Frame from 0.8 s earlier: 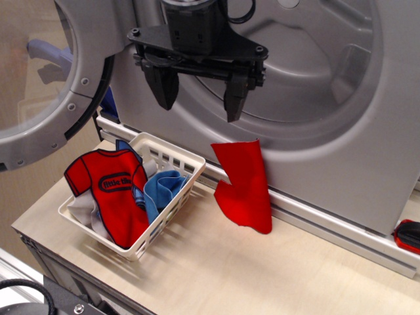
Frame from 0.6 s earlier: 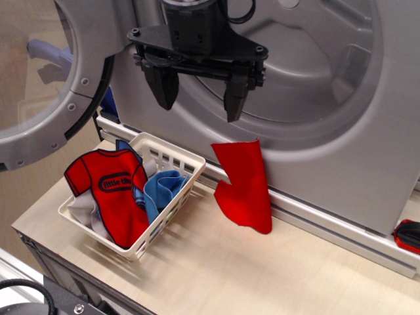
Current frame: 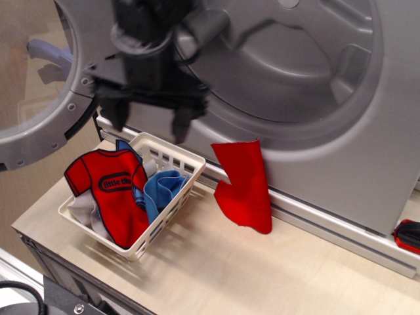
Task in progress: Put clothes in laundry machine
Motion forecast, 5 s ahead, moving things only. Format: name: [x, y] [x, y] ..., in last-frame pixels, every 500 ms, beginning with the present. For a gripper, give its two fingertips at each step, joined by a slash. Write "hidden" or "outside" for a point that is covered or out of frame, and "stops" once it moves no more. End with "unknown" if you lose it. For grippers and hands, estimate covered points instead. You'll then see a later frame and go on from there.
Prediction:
red toy shirt with logo: [113, 192] [113, 192] [113, 192] [114, 197] [114, 199] [109, 190] [112, 164] [156, 134] [210, 101] [240, 79] [243, 75]
blue cloth: [163, 192] [163, 192] [163, 192] [164, 194] [160, 196] [155, 192] [161, 164] [215, 138] [272, 106] [295, 84] [293, 77]
blue toy garment with dark trim: [123, 186] [123, 186] [123, 186] [124, 191] [123, 193] [118, 186] [119, 157] [165, 127] [220, 93] [248, 72] [249, 70]
black robot gripper: [118, 130]/[179, 143] [91, 158]/[148, 164] [102, 186]/[155, 187] [106, 205]/[158, 202] [117, 208]/[147, 206] [124, 198]/[139, 196] [129, 164]/[143, 162] [180, 134]/[194, 134] [234, 105]/[249, 105] [262, 85]/[276, 84] [262, 82]/[276, 79]

